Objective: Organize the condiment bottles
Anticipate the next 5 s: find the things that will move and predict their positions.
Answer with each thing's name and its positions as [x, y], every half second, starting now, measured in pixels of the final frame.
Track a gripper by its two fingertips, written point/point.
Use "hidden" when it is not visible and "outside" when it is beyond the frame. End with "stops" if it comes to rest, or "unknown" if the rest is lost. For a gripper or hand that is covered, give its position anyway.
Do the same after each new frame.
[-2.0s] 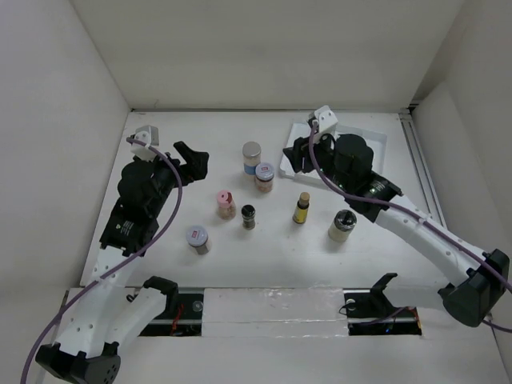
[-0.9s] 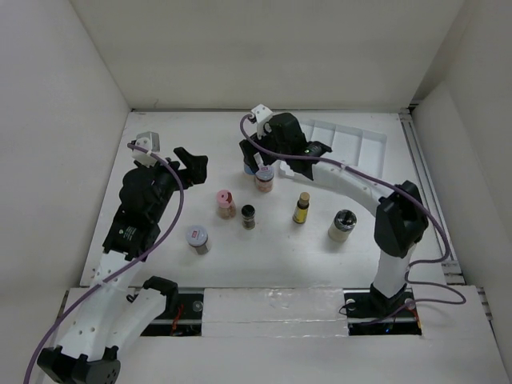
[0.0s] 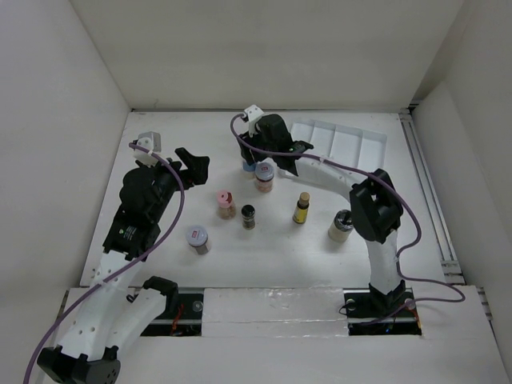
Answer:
blue-label shaker: [250, 158] [281, 112] [301, 118] [305, 124] stops
white-lidded jar of pinkish sauce: [264, 177] [264, 177] [264, 177] [264, 177] [264, 177] [264, 177] [264, 177] [272, 168] [294, 145] [294, 155] [294, 155]
robot's right gripper: [242, 154]/[256, 145] [278, 107]/[294, 102] [298, 108]/[313, 105] [294, 118]/[315, 113] [275, 118]/[300, 108] [257, 176]/[276, 163] [256, 180]/[273, 169] [259, 173]/[273, 165] [289, 142]/[305, 137] [287, 152]/[304, 147] [294, 147]/[316, 141]

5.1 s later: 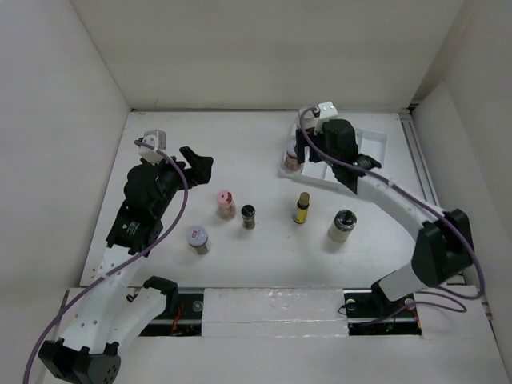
yellow-label bottle: [302, 208] [302, 208] [301, 208] [300, 195] [326, 142] [327, 131] [324, 128] stops
small black-capped spice bottle: [248, 217] [248, 217] [248, 217] [248, 217] [248, 217] [248, 217] [248, 217] [248, 217] [248, 217] [249, 214] [264, 191]
robot's right gripper: [295, 149]/[317, 143] [292, 205]/[312, 195] [296, 206]/[307, 201] [296, 195]/[306, 191] [323, 139]/[335, 138] [325, 126]/[335, 126] [322, 124]/[333, 123] [308, 114]/[326, 111] [238, 216]/[251, 196] [241, 218]/[251, 205] [261, 179]/[271, 170]

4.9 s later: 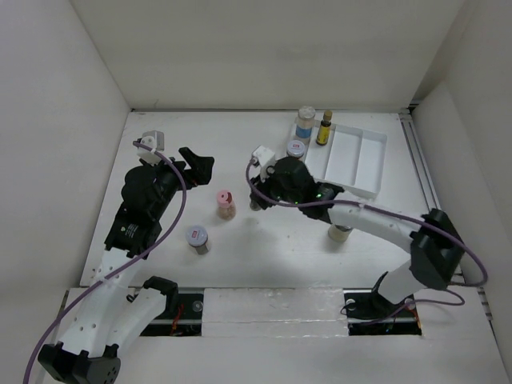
small black-capped spice bottle: [255, 198] [310, 155] [321, 146] stops
black-lidded jar of white powder: [342, 226] [342, 226] [342, 226] [342, 226] [342, 226] [341, 224] [336, 215] [348, 155] [350, 132] stops
robot's right gripper: [252, 194]/[261, 185] [317, 136]/[329, 135] [319, 138]/[330, 137] [311, 140]/[331, 138] [319, 164]/[348, 162] [330, 217]/[359, 217] [330, 215]/[350, 214] [346, 136]/[366, 137] [345, 131]/[362, 132] [342, 124]/[367, 126] [259, 159]/[275, 147]

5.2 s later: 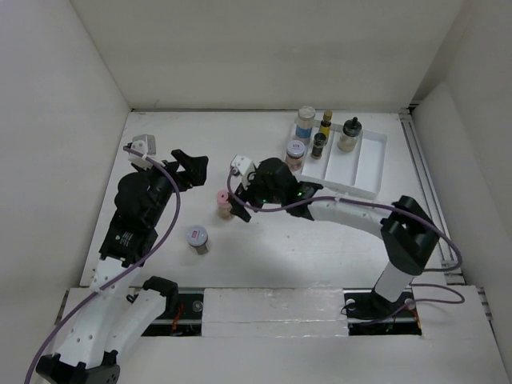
pink-capped spice jar: [226, 205] [226, 205] [272, 165] [326, 138] [348, 149] [346, 151] hidden [346, 151] [346, 151] [346, 151] hidden
white-lidded jar of dark sauce: [198, 239] [198, 239] [198, 239] [198, 239] [198, 239] [198, 239] [198, 239] [197, 239] [202, 235] [253, 199] [329, 153]
robot's left gripper: [178, 161]/[206, 156] [176, 162]/[204, 157] [178, 162]/[206, 157] [183, 162]/[210, 158] [184, 161]/[211, 158] [184, 161]/[211, 158] [169, 162]/[197, 154] [150, 167]/[176, 152] [151, 167]/[177, 152] [164, 165]/[191, 153] [179, 165]/[206, 157]
robot's right gripper: [231, 210]/[243, 189] [218, 209]/[228, 191] [239, 174]/[249, 163] [333, 141]/[347, 140] [344, 141]/[357, 141] [339, 137]/[363, 138] [240, 199]/[252, 182] [202, 246]/[208, 220] [189, 240]/[193, 222] [239, 179]/[251, 161] [327, 153]/[345, 150]

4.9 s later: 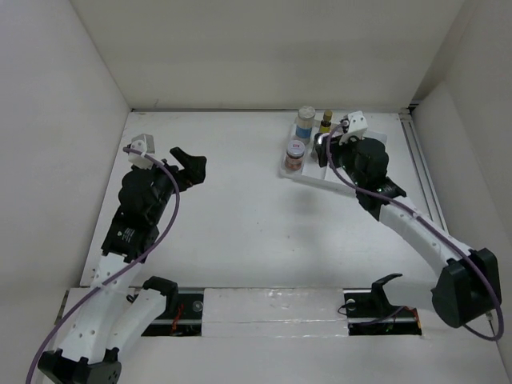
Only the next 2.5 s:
white-lidded jar of dark sauce: [323, 148] [343, 165] stops
robot's right gripper: [315, 145]/[334, 140] [335, 156]/[353, 155] [336, 156]/[354, 157] [339, 140]/[365, 142] [267, 195]/[281, 173] [252, 234]/[262, 211]

